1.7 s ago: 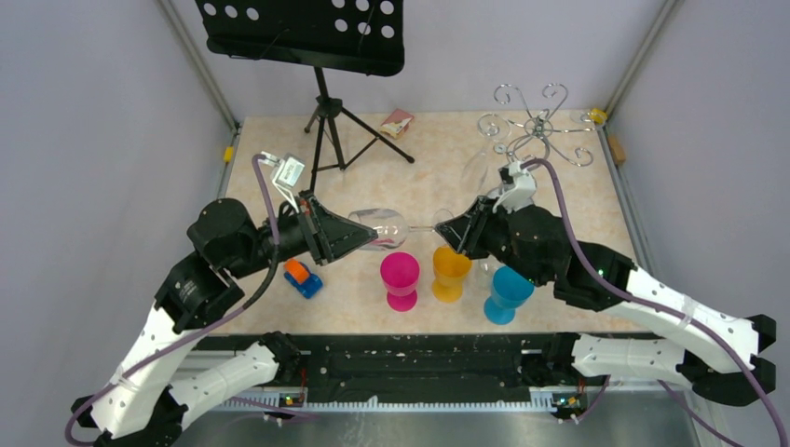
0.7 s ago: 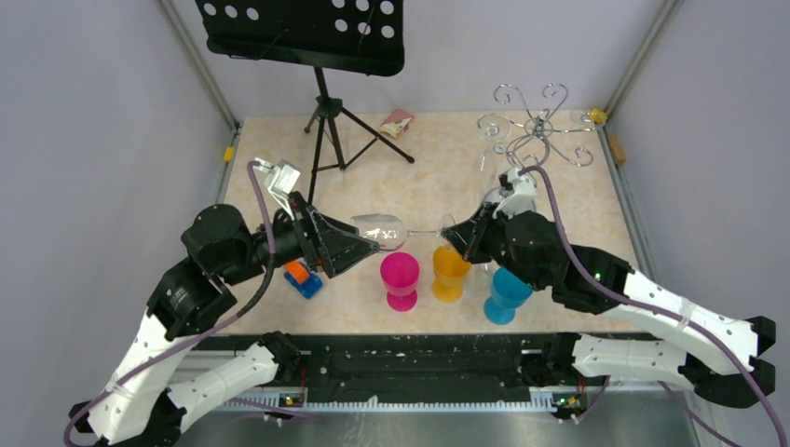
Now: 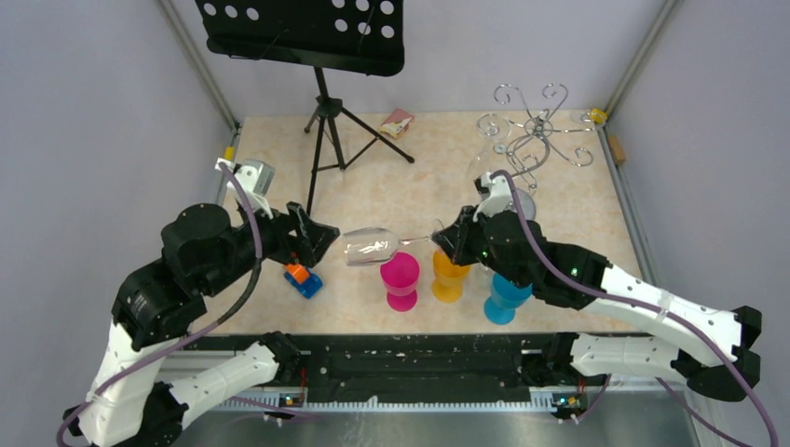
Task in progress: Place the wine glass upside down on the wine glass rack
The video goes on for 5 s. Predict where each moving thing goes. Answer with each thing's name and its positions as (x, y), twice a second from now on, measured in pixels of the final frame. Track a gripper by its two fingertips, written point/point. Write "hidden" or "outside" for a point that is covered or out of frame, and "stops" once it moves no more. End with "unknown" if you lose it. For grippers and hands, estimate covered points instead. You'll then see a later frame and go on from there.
clear wine glass: (383, 245) (374, 230) (369, 217) (389, 213) (420, 194) (420, 204) (412, 219) (408, 224) (404, 230) stops
robot's left gripper: (305, 218)/(340, 228) (296, 232)/(337, 238) (289, 236)/(331, 242) (309, 240)/(348, 248) (322, 230)/(359, 237) (326, 211)/(362, 210) (373, 198)/(390, 194) (385, 210)/(395, 205) (401, 220)/(406, 218) stops
robot's right gripper: (437, 233)/(437, 233) (422, 232)/(422, 232) (423, 188)/(423, 188) (434, 180)/(434, 180) (438, 182)/(438, 182) (429, 189)/(429, 189) (417, 216)/(417, 216) (410, 223)/(410, 223) (404, 229)/(404, 229) stops

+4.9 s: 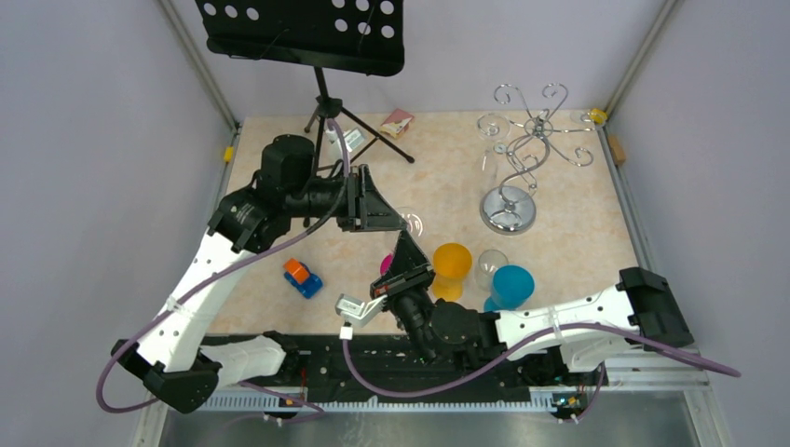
clear wine glass: (401, 231) (398, 231) (394, 232) (389, 231) (365, 224) (351, 220) (358, 223) (382, 223) (407, 219) (425, 218) (433, 215)
robot's left gripper: (400, 224)/(406, 223) (400, 225)/(401, 224) (400, 225)/(400, 225) (394, 223)/(394, 223) (368, 210)/(368, 210) (348, 215)/(348, 215) (358, 222)/(358, 222) (386, 219)/(386, 219) (403, 208)/(403, 208) (423, 206)/(423, 206) (428, 205)/(428, 205)
robot's right gripper: (402, 232)/(402, 232) (402, 232)/(402, 232) (402, 233)/(402, 233) (397, 244)/(400, 227) (379, 238)/(400, 206) (362, 239)/(398, 201) (402, 213)/(435, 204) (455, 200)/(474, 202) (472, 201)/(488, 207) (470, 206)/(487, 212) (455, 211)/(475, 215)

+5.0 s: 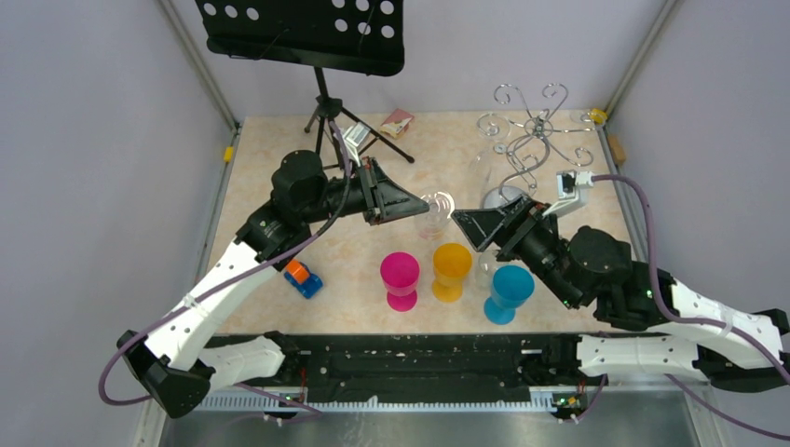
clear wine glass: (433, 215) (430, 215) (427, 215) (429, 213) (451, 204) (473, 195) (493, 186) (499, 180) (504, 175) (509, 170) (515, 167)
robot's left gripper: (428, 205)/(428, 205) (416, 208)/(416, 208) (409, 215)/(409, 215) (429, 202)/(429, 202) (461, 180)/(461, 180) (480, 167)/(480, 167) (488, 161)/(488, 161) (497, 149)/(497, 149) (503, 141)/(503, 141) (507, 133)/(507, 133) (513, 135)/(513, 135)
robot's right gripper: (456, 210)/(475, 215) (435, 200)/(457, 203) (459, 174)/(479, 182) (515, 177)/(530, 187) (517, 183)/(537, 195) (523, 185)/(543, 197) stops

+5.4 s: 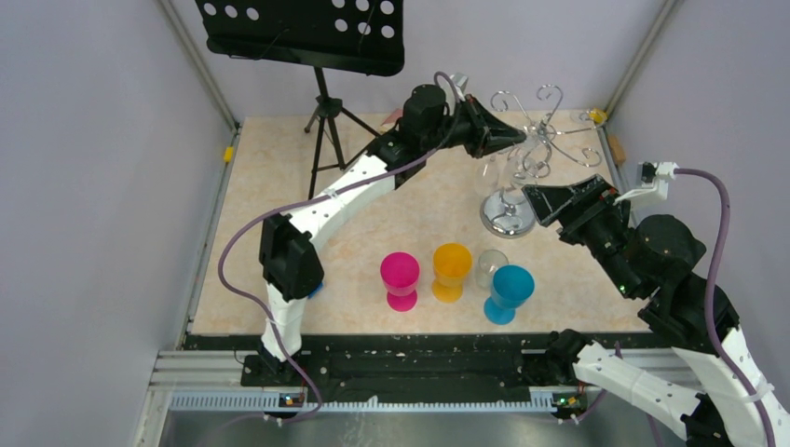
clear wine glass: (520, 165) (516, 170) (523, 167) (527, 167) (524, 171) (521, 179) (524, 186) (541, 201) (555, 188) (549, 177) (535, 169)
robot's left gripper: (524, 136)/(524, 136) (526, 143)/(526, 143) (529, 138)/(529, 138) (534, 140)/(534, 140) (532, 143)/(532, 143) (524, 155)/(524, 155) (529, 163)/(529, 163) (547, 182)/(547, 182) (563, 164)/(563, 164) (561, 153)/(561, 153) (540, 141)/(540, 141)
robot's right gripper: (526, 185)/(547, 196) (527, 185)/(549, 196) (542, 189)/(566, 202) (545, 190)/(569, 204) (544, 192)/(570, 206) (545, 192)/(570, 205) (545, 191)/(571, 205) (549, 192)/(575, 206) (568, 192)/(593, 207) stops

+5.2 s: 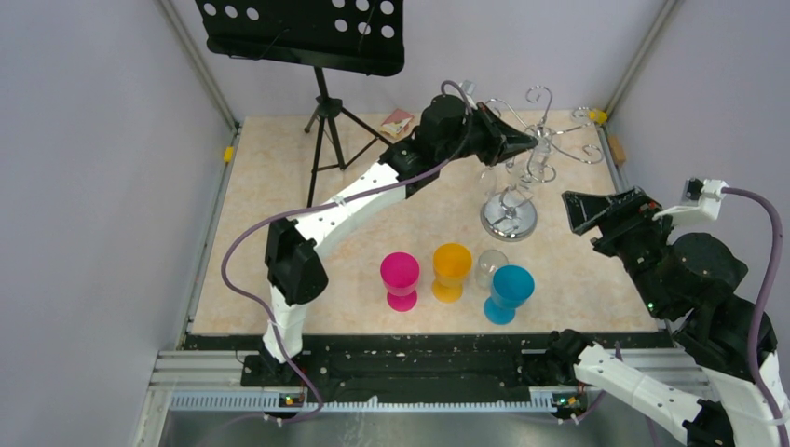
clear wine glass: (528, 167) (525, 178) (525, 184) (532, 191) (536, 187) (537, 184) (536, 187) (535, 193) (537, 196) (530, 196) (529, 196)
robot's left gripper: (534, 140)/(534, 140) (527, 151)/(527, 151) (530, 158)/(530, 158) (538, 167)/(538, 167) (543, 161)/(543, 161) (543, 160)/(543, 160) (538, 163)/(542, 158) (530, 164)/(550, 142) (512, 181)/(535, 161) (423, 207)/(453, 202) (361, 248)/(397, 251)
robot's right gripper: (567, 190)/(592, 205) (560, 190)/(585, 204) (559, 189)/(584, 203) (558, 189)/(583, 203) (557, 190)/(583, 203) (558, 190)/(584, 203) (558, 190)/(584, 203) (558, 190)/(584, 203) (553, 190)/(581, 203) (526, 191)/(556, 202) (521, 187)/(550, 198)

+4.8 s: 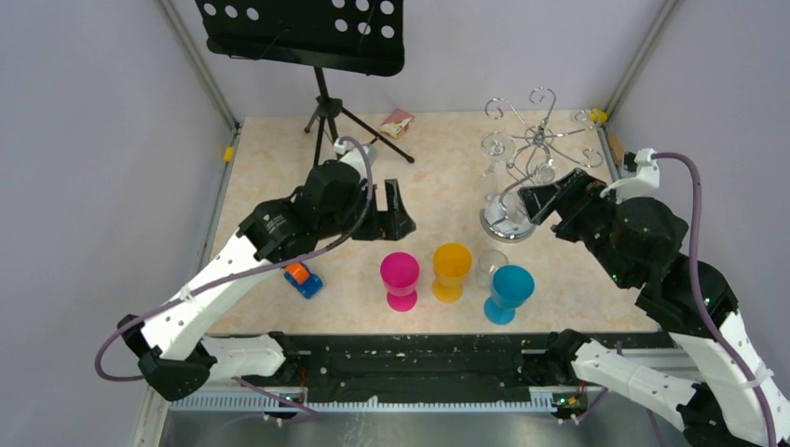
pink plastic wine glass: (400, 280) (400, 280) (400, 280) (400, 280) (396, 284) (376, 273) (377, 258) (383, 242) (391, 233) (400, 228) (399, 226)
robot's left gripper: (379, 224)/(414, 225) (361, 256)/(395, 260) (390, 259)/(416, 266) (413, 282)/(424, 287) (410, 293)/(412, 295) (397, 286)/(397, 286) (372, 253)/(372, 253) (375, 246)/(375, 246) (396, 244)/(396, 244) (402, 241)/(402, 241) (399, 236)/(399, 236)
robot's right gripper: (522, 188)/(552, 199) (520, 187)/(549, 199) (522, 188)/(551, 199) (520, 190)/(550, 201) (520, 188)/(549, 199) (517, 188)/(546, 198) (507, 188)/(536, 197) (489, 190)/(515, 193) (463, 198)/(490, 200) (442, 211)/(461, 211) (435, 211)/(442, 211)

